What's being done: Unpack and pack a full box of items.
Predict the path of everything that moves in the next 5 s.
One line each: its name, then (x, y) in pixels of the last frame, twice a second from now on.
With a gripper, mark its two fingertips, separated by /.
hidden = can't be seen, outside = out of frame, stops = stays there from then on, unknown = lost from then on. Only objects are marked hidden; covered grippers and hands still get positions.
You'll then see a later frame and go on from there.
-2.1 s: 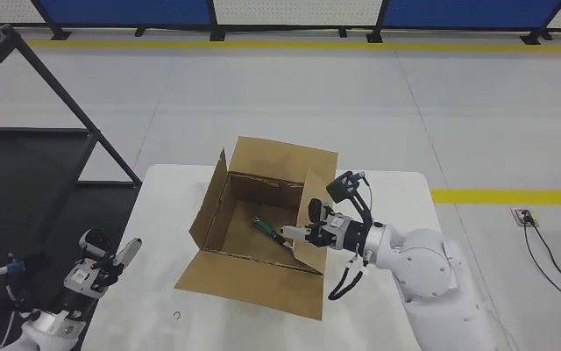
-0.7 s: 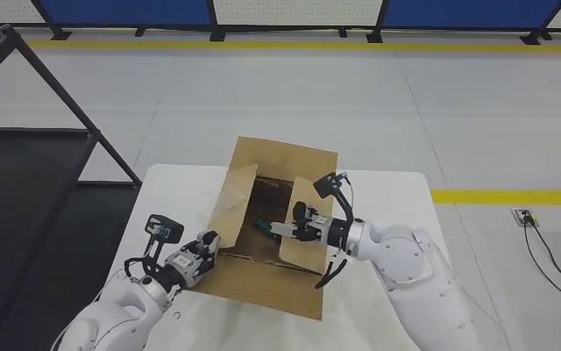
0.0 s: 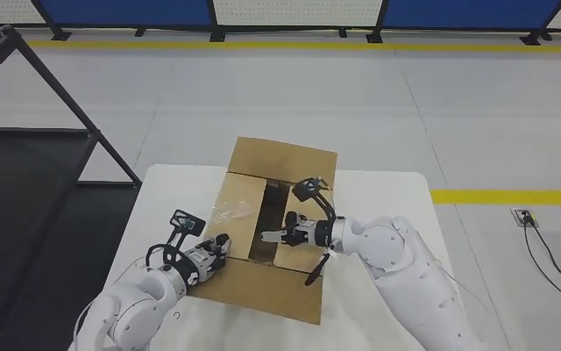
clear tape strip: (225, 211) (225, 211) (225, 211) (224, 211) (224, 211) (224, 211) (224, 211) (224, 211) (224, 211) (219, 211) (204, 210)
robot's left gripper: (230, 241)/(231, 241) (227, 236)/(228, 236) (194, 224)/(194, 224) (110, 243)/(119, 245) (99, 248)/(123, 256) (140, 242)/(161, 220) (150, 242)/(168, 216) (188, 232)/(189, 200) (194, 227)/(193, 204) (194, 217)/(194, 213) (177, 205)/(177, 205)
robot's right gripper: (261, 239)/(289, 220) (259, 232)/(287, 212) (274, 212)/(299, 195) (296, 200)/(316, 187) (296, 200)/(316, 187) (280, 229)/(304, 203) (279, 235)/(301, 206) (288, 245)/(309, 213) stops

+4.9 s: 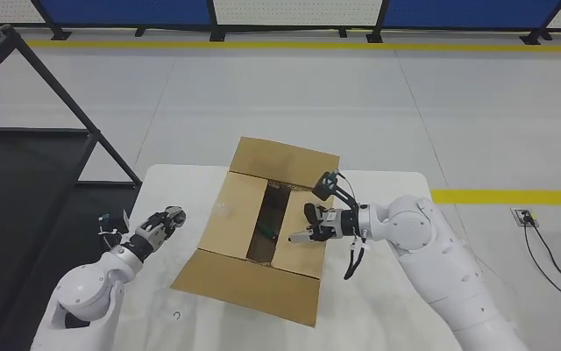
clear tape strip: (206, 211) (195, 209) (192, 208) (189, 208) (188, 207) (188, 207) (188, 206) (188, 205) (185, 204) (183, 204) (178, 201)
robot's left gripper: (181, 207)/(180, 207) (160, 200)/(160, 200) (154, 201)/(154, 200) (154, 200)/(154, 200) (157, 200)/(157, 200) (157, 200)/(157, 200) (161, 199)/(161, 199) (162, 197)/(162, 197) (158, 196)/(158, 196) (156, 197)/(155, 197) (148, 197)/(148, 197)
robot's right gripper: (290, 243)/(306, 211) (290, 242)/(306, 212) (288, 241)/(305, 211) (266, 227)/(287, 198) (251, 239)/(273, 204) (228, 235)/(260, 193) (213, 237)/(245, 194) (212, 222)/(229, 202) (216, 214)/(222, 208) (220, 212)/(221, 211) (222, 212)/(223, 212)

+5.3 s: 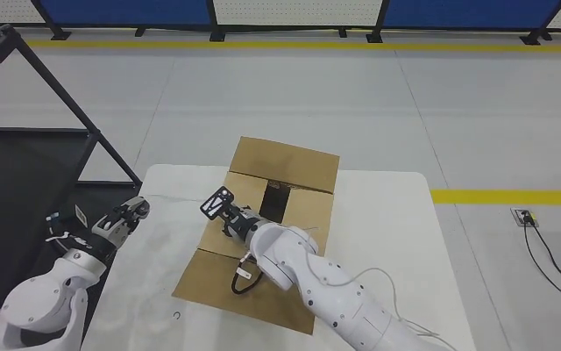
brown cardboard box: (261, 232) (261, 232) (261, 232) (261, 232) (261, 232) (261, 232) (261, 232) (259, 232) (259, 238) (258, 244) (258, 250)
clear tape strip: (174, 200) (170, 201) (149, 202) (127, 204) (127, 204) (128, 204) (128, 204) (135, 200) (137, 202) (140, 204) (142, 206)
robot's left gripper: (143, 197)/(143, 196) (133, 196)/(133, 196) (124, 193)/(124, 193) (103, 189)/(103, 189) (93, 188)/(93, 187) (95, 187)/(94, 187) (90, 182)/(90, 182) (100, 177)/(99, 177) (105, 182)/(105, 181) (112, 186)/(112, 185) (111, 185)/(110, 185)
robot's right gripper: (223, 213)/(223, 212) (224, 210)/(224, 209) (208, 228)/(243, 193) (219, 223)/(261, 185) (254, 206)/(292, 171) (289, 171)/(326, 156) (322, 165)/(343, 170) (317, 159)/(327, 162) (301, 193)/(305, 173) (296, 211)/(302, 188) (297, 218)/(311, 206)

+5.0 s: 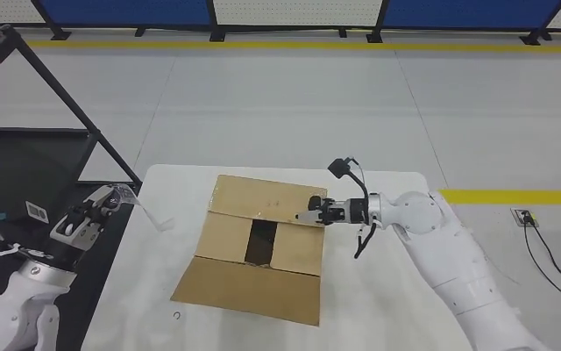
brown cardboard box: (258, 250) (258, 250) (258, 246) (258, 242) (259, 238) (261, 233) stops
clear tape strip: (142, 206) (141, 204) (142, 201) (142, 198) (143, 195) (130, 200) (117, 202) (119, 200) (136, 196) (156, 188) (168, 188)
robot's left gripper: (111, 185)/(110, 185) (107, 182)/(107, 182) (110, 181)/(109, 180) (115, 174)/(115, 174) (108, 172)/(107, 172) (91, 177)/(91, 177) (79, 182)/(78, 182) (82, 181)/(82, 181) (99, 167)/(99, 167) (116, 153)/(116, 153) (143, 153)/(143, 153)
robot's right gripper: (297, 218)/(311, 206) (293, 225)/(306, 209) (308, 289)/(305, 250) (347, 349)/(344, 309) outside/(310, 306) (323, 262)/(310, 230) (295, 214)/(299, 218) (289, 214)/(301, 224) (286, 222)/(291, 211) (277, 226)/(281, 210) (268, 239)/(269, 218)

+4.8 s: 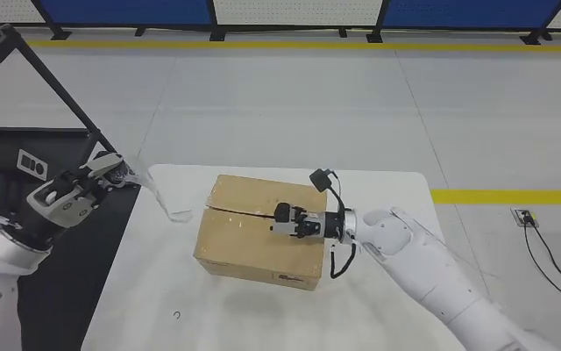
clear tape strip: (153, 190) (191, 186) (201, 193) (216, 204) (215, 204) (214, 207) (210, 201) (209, 193) (217, 188) (222, 183) (232, 183)
robot's left gripper: (122, 155)/(121, 155) (177, 158)/(177, 158) (190, 166)/(190, 165) (210, 177)/(210, 177) (208, 177)/(208, 177) (208, 181)/(208, 181) (193, 175)/(193, 175) (191, 165)/(191, 165) (209, 158)/(209, 158) (215, 157)/(215, 157) (203, 162)/(203, 162)
robot's right gripper: (273, 231)/(277, 212) (264, 255)/(259, 230) (262, 259)/(260, 236) (259, 253)/(260, 240) (257, 241)/(265, 227) (258, 223)/(266, 211) (265, 252)/(264, 212) (260, 272)/(266, 212) (235, 264)/(251, 212) (242, 228)/(242, 227) (269, 200)/(269, 199)

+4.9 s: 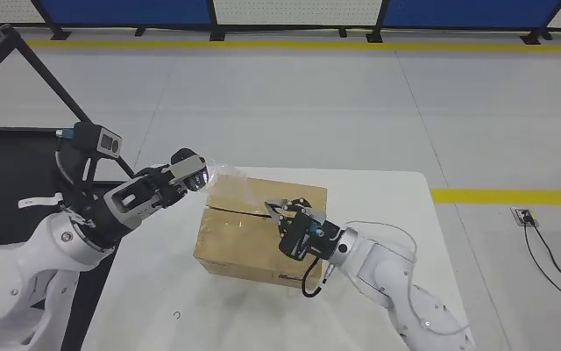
clear tape strip: (231, 183) (239, 187) (235, 195) (231, 204) (226, 211) (226, 212) (259, 239) (260, 228) (250, 205) (241, 182) (239, 158)
robot's left gripper: (205, 158)/(205, 158) (183, 167)/(183, 167) (179, 181)/(179, 181) (180, 195)/(179, 194) (167, 197)/(167, 197) (171, 201)/(171, 200) (172, 200)/(171, 199) (170, 198)/(170, 198) (157, 183)/(155, 182) (178, 205)/(134, 176) (187, 198)/(167, 202)
robot's right gripper: (262, 205)/(263, 204) (282, 191)/(282, 190) (286, 204)/(287, 203) (275, 237)/(303, 190) (275, 226)/(312, 179) (280, 217)/(318, 173) (284, 220)/(325, 176) (272, 213)/(320, 168) (241, 195)/(305, 145) (239, 181)/(316, 137) (247, 136)/(346, 115)

